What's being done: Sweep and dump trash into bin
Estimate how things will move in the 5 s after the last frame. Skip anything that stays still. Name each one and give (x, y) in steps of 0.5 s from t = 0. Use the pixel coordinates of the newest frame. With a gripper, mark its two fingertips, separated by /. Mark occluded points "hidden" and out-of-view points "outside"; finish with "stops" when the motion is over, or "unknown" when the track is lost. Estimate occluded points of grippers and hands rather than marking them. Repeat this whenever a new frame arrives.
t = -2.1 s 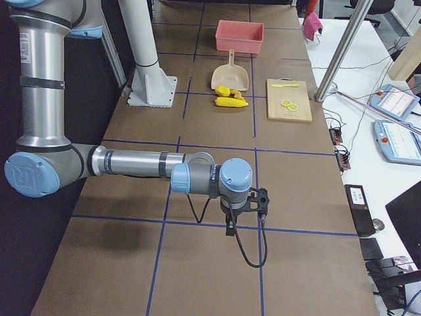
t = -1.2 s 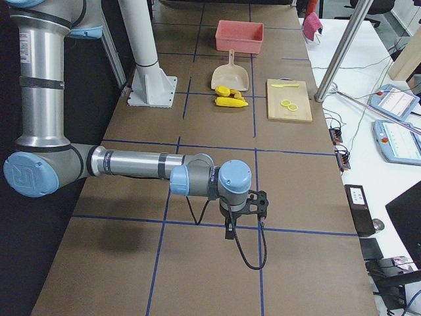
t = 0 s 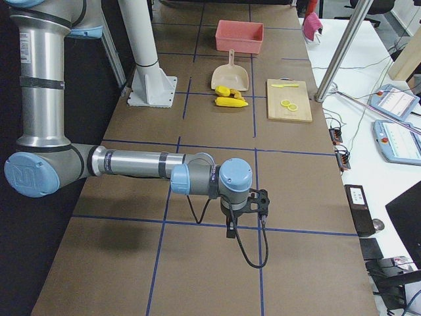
robot's left gripper: outside outside outside outside (250, 7)/(241, 13) (244, 22)/(234, 26) (246, 25)/(233, 27) (244, 28)/(230, 28) (245, 30)/(232, 30) (245, 32)/(232, 32) (246, 35)/(233, 35)
robot's right gripper: (232, 208)/(231, 232) (233, 206)/(232, 230) (236, 203)/(235, 227) (240, 188)/(241, 212) (238, 167)/(237, 189) (230, 154)/(228, 173) (216, 154)/(214, 172) (205, 158)/(203, 174) (198, 164)/(195, 180) (196, 168)/(194, 179) (194, 170)/(193, 175)

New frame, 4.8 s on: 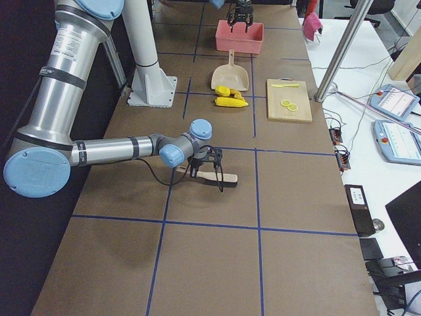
beige hand brush with black bristles: (211, 177) (216, 170) (221, 163) (225, 157) (226, 154) (226, 154) (227, 153) (228, 152) (229, 150) (231, 141) (232, 130)
robot's left gripper: (246, 33)/(233, 33) (246, 39)/(233, 38) (241, 47)/(228, 45) (241, 53)/(228, 50) (239, 58)/(226, 55) (239, 60)/(226, 58) (238, 62)/(225, 60) (234, 63)/(225, 62) (233, 60)/(228, 60) (235, 57)/(230, 57) (232, 59)/(228, 59)
robot's right gripper: (194, 172)/(193, 176) (197, 165)/(196, 170) (201, 158)/(200, 163) (204, 152)/(203, 157) (205, 150)/(204, 155) (206, 149)/(205, 154) (206, 149)/(205, 155) (206, 149)/(206, 155) (207, 148)/(206, 153) (210, 140)/(210, 145) (215, 126)/(215, 130)

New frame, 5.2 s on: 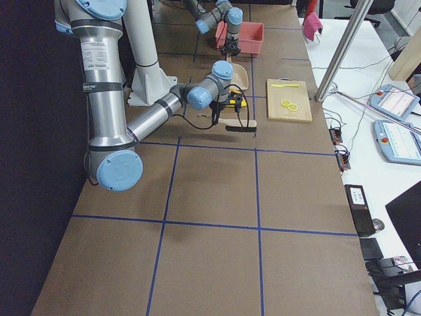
beige hand brush with black bristles: (233, 124) (229, 120) (225, 117) (222, 112) (223, 101) (223, 91) (223, 83) (221, 81) (222, 80) (223, 78) (226, 72)
yellow corn cob: (231, 102) (231, 102) (231, 102) (231, 101) (232, 95) (233, 89) (233, 85) stops
yellow oval toy food: hidden hidden hidden (222, 90) (221, 85) (221, 80) (222, 74) (222, 75) (222, 77) stops
orange-brown ginger root: (237, 95) (237, 95) (237, 95) (238, 94) (242, 91) (245, 86) (243, 80) stops
robot's right gripper: (214, 119)/(214, 124) (209, 108)/(209, 111) (207, 111)/(207, 114) (206, 111)/(207, 113) (205, 104)/(206, 106) (208, 91)/(209, 93) (207, 84)/(208, 87) (206, 82)/(206, 85) (206, 81)/(207, 84) (207, 80)/(208, 82) (210, 73)/(210, 76)

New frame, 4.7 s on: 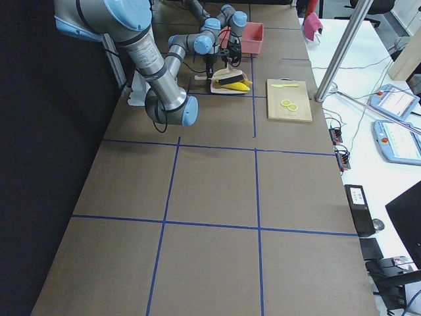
beige hand brush with black bristles: (224, 77) (227, 69) (233, 74) (240, 82) (249, 92) (250, 103) (250, 115) (248, 127) (240, 138) (232, 149) (229, 154)
beige dustpan: (230, 80) (233, 78) (238, 70) (243, 58) (249, 33) hidden hidden hidden hidden (245, 1) (244, 2)
yellow corn cob: (234, 86) (237, 85) (242, 77) (247, 64) (255, 38) hidden hidden hidden hidden (246, 3) (247, 18)
yellow oval toy food: (222, 80) (224, 78) (229, 71) (232, 66) hidden hidden hidden hidden hidden (238, 0) (236, 3)
orange-brown ginger root: (245, 82) (245, 80) (249, 72) (254, 59) (260, 33) hidden hidden hidden hidden hidden hidden
robot's left gripper: (231, 68)/(226, 67) (232, 67)/(228, 66) (233, 65)/(228, 65) (238, 54)/(234, 53) (240, 29)/(235, 28) (240, 7)/(236, 7) outside outside outside stops
robot's right gripper: (208, 79)/(208, 81) (211, 70)/(211, 73) (216, 70)/(217, 74) (221, 83)/(222, 86) (229, 92)/(230, 96) (232, 110)/(233, 113) (230, 120)/(231, 124) (227, 125)/(228, 129) (217, 137)/(217, 141) (209, 148)/(209, 153) (208, 150)/(208, 155)

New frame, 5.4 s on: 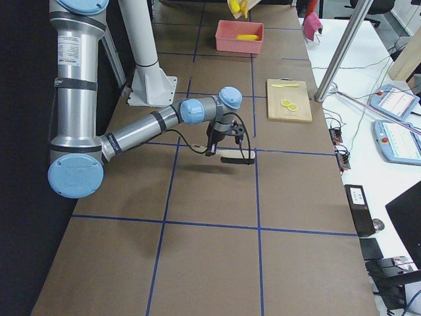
beige hand brush with black bristles: (229, 155) (229, 155) (225, 162) (221, 170) (218, 173) (215, 176) stops
beige dustpan: (243, 3) (241, 1) (243, 2) (246, 3) (247, 4) (249, 5) (251, 6) (248, 10) (243, 28) (237, 45) (233, 57)
yellow oval toy food: (234, 6) (235, 17) (233, 28) (231, 38) (231, 39) (231, 39) (231, 39) (231, 39) hidden hidden hidden
orange-brown ginger root: (244, 8) (242, 35) (243, 38) (245, 38) (245, 38) (245, 38) (245, 38) (245, 38) hidden hidden hidden
robot's left gripper: outside outside outside outside outside outside outside outside (238, 15)/(233, 16) (238, 35)/(233, 35) (234, 49)/(229, 49)
robot's right gripper: (208, 151)/(208, 155) (208, 151)/(208, 155) (207, 153)/(207, 158) (203, 166)/(202, 171) (199, 169)/(199, 174) (195, 173)/(194, 178) (194, 174)/(193, 179) (197, 165)/(196, 179) (214, 153)/(213, 170) (230, 143)/(229, 161) (233, 140)/(232, 159)

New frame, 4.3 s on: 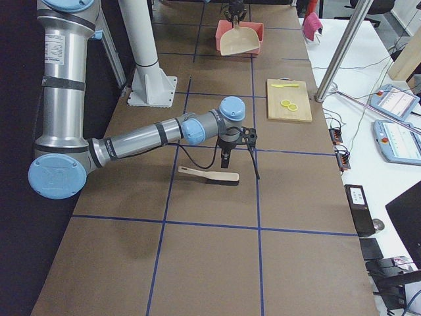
beige dustpan: (239, 39) (235, 52) (230, 64) (228, 72) (226, 74) stops
robot's left gripper: (238, 28)/(234, 28) (235, 45)/(230, 45) (233, 53)/(229, 53) (231, 59)/(227, 58) (229, 61)/(224, 61) (229, 61)/(224, 61) (231, 61)/(221, 60) (235, 55)/(222, 55) (243, 29)/(229, 31) (249, 5)/(238, 10) outside
robot's right gripper: (226, 147)/(224, 166) (233, 140)/(232, 159) (233, 140)/(232, 159) (233, 141)/(232, 160) (232, 142)/(231, 161) (232, 142)/(231, 161) (233, 142)/(231, 160) (233, 141)/(232, 160) (234, 140)/(233, 159) (235, 140)/(234, 159) (238, 146)/(237, 164)

